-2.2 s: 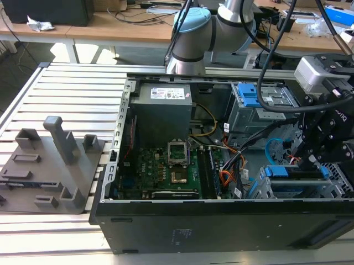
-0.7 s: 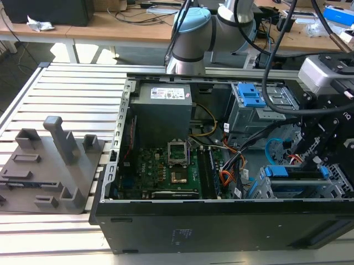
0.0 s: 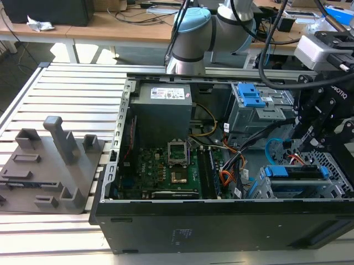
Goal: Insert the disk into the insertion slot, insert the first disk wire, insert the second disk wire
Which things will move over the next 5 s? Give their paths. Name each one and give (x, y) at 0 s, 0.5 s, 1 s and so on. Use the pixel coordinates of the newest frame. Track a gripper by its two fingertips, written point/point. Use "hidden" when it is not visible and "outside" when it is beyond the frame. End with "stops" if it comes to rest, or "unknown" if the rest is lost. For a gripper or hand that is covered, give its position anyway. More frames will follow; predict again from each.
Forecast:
gripper: (297, 137)/(305, 149) (288, 137)/(296, 148) (278, 137)/(286, 148) (276, 137)/(284, 149) (278, 135)/(286, 146) (280, 136)/(288, 148) (282, 138)/(291, 149) (282, 139)/(290, 150) (285, 143)/(287, 146) (286, 144)/(288, 147) (290, 152)/(292, 155)

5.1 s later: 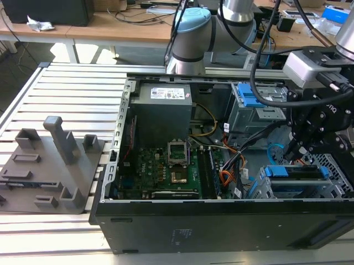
gripper: (290, 153)/(292, 156) (292, 158)/(294, 161) (291, 159)/(293, 162) (293, 161)/(295, 164) (295, 161)/(297, 164) stops

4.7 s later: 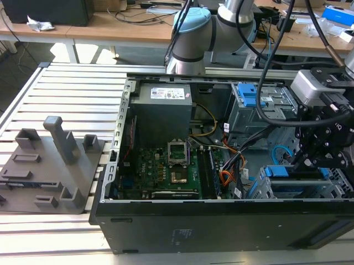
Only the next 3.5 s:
gripper: (296, 163)/(298, 166) (296, 163)/(298, 166) (296, 163)/(298, 166) (295, 161)/(299, 168) (302, 152)/(306, 159) (308, 148)/(309, 151) (310, 148)/(310, 148) (310, 147)/(310, 148)

